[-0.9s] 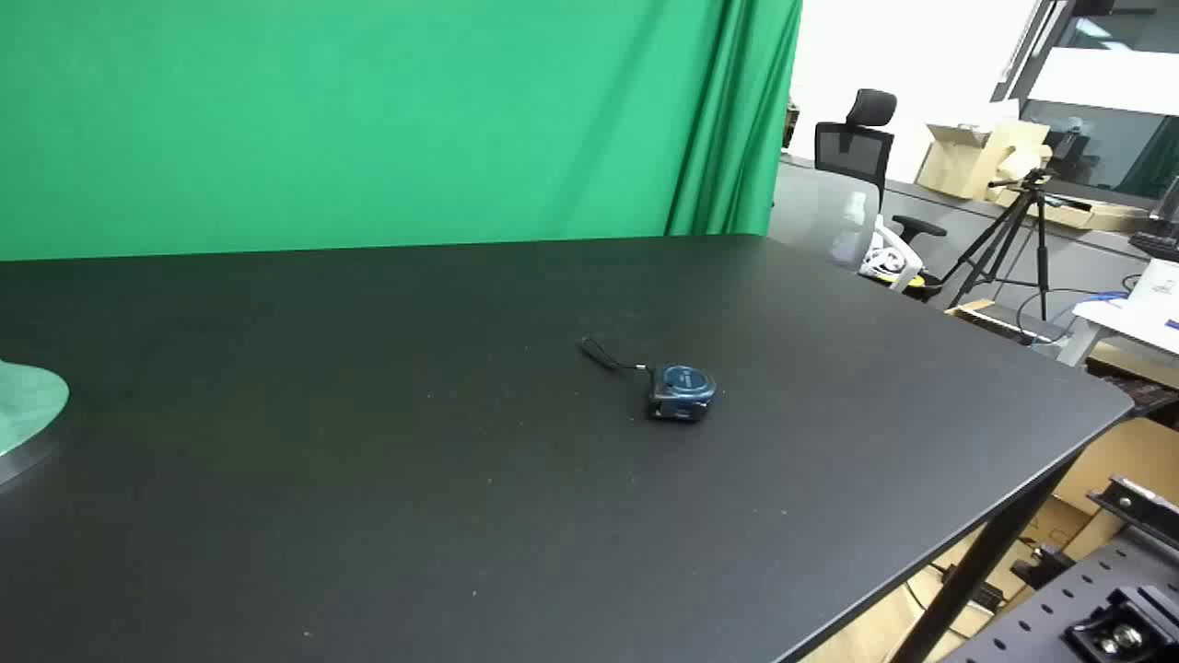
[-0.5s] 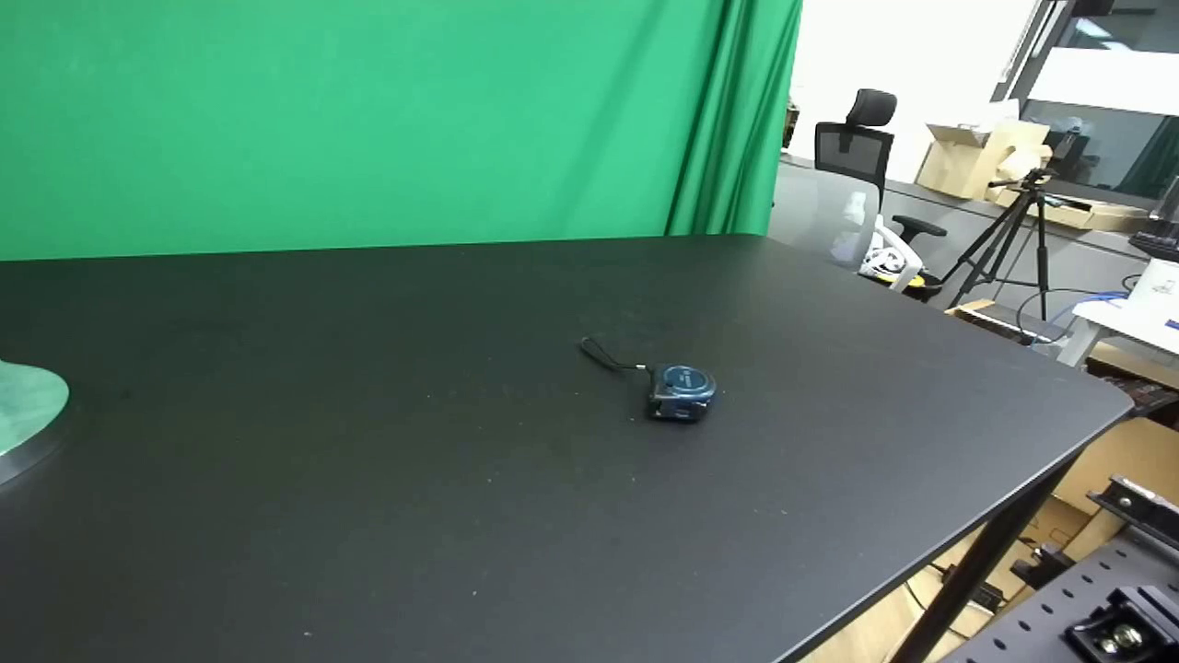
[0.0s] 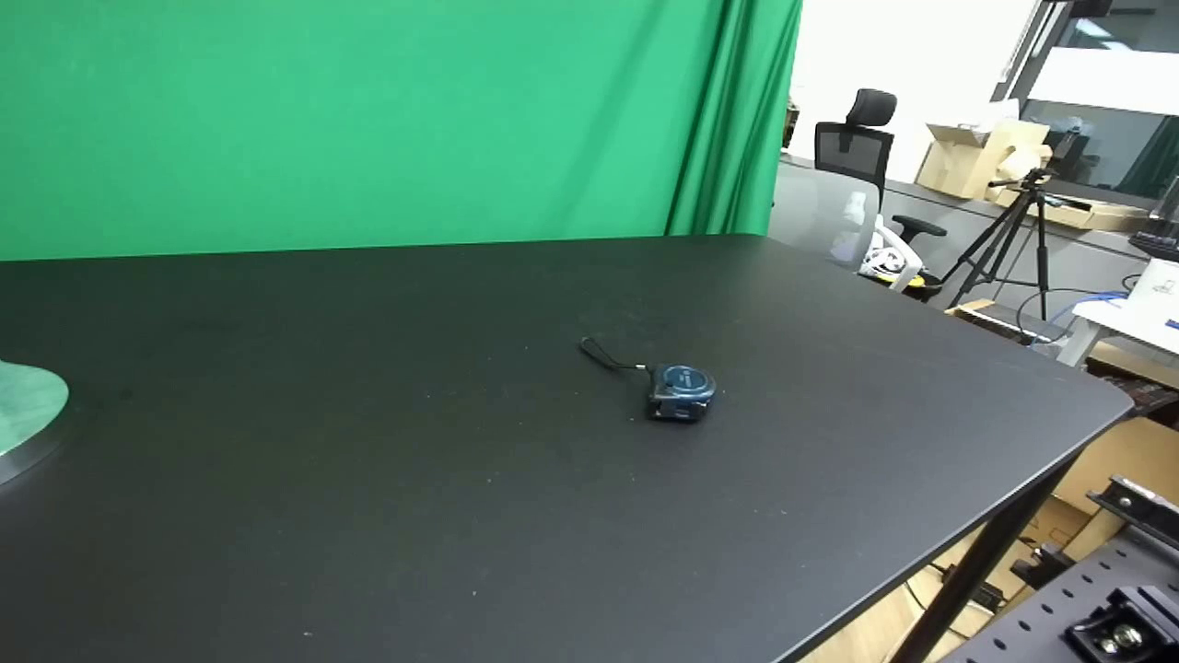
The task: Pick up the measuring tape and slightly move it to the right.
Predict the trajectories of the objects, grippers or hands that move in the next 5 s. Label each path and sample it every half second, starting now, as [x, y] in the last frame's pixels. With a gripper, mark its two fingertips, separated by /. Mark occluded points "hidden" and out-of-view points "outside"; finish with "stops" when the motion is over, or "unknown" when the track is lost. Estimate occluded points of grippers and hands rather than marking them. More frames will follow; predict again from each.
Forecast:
blue measuring tape with black strap: [682, 392] [682, 392] [682, 392] [682, 392] [682, 392] [682, 392] [682, 392] [682, 392] [678, 394] [673, 397] [672, 363]
black two-finger gripper: outside [875, 98]/[910, 81] [772, 219]/[777, 190] [762, 252]/[746, 212] [750, 309]/[720, 261] [741, 366]/[710, 312] [734, 398]/[709, 340] [718, 413]/[696, 355] [699, 421]/[685, 368] [680, 428]/[674, 381] [665, 388]/[680, 355]

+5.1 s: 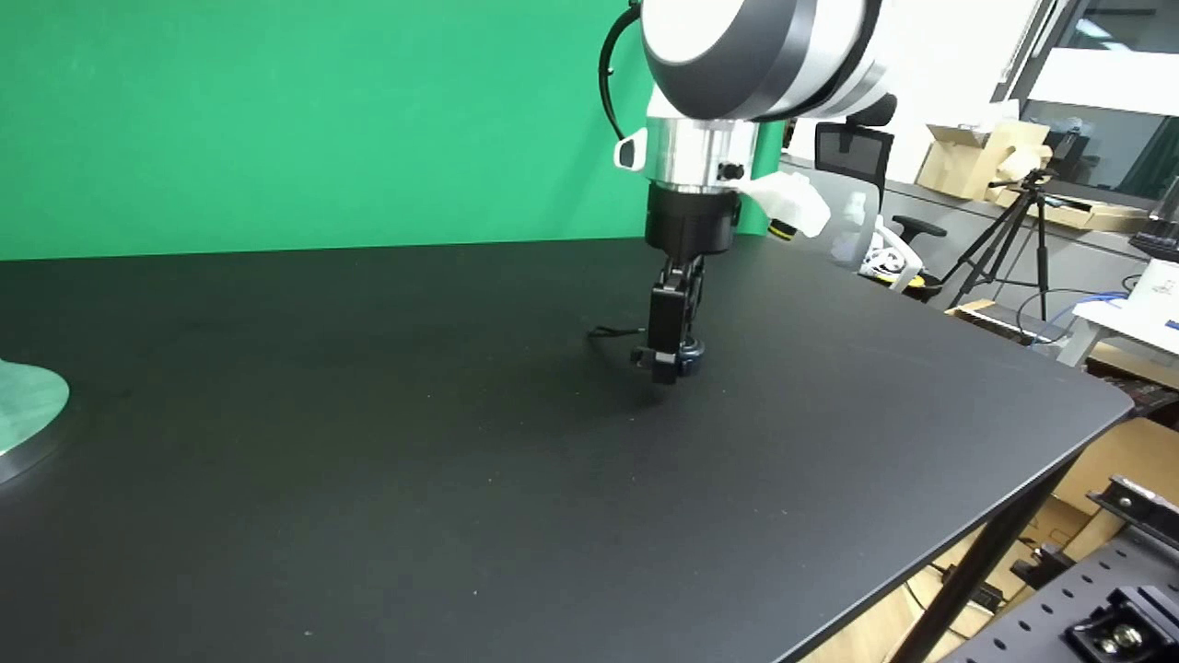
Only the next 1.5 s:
blue measuring tape with black strap: [672, 357] [712, 318] [729, 332] [735, 346]
black two-finger gripper: [663, 381]/[682, 350] [696, 338]/[727, 317] [709, 349]/[746, 330] [708, 351]/[756, 332]

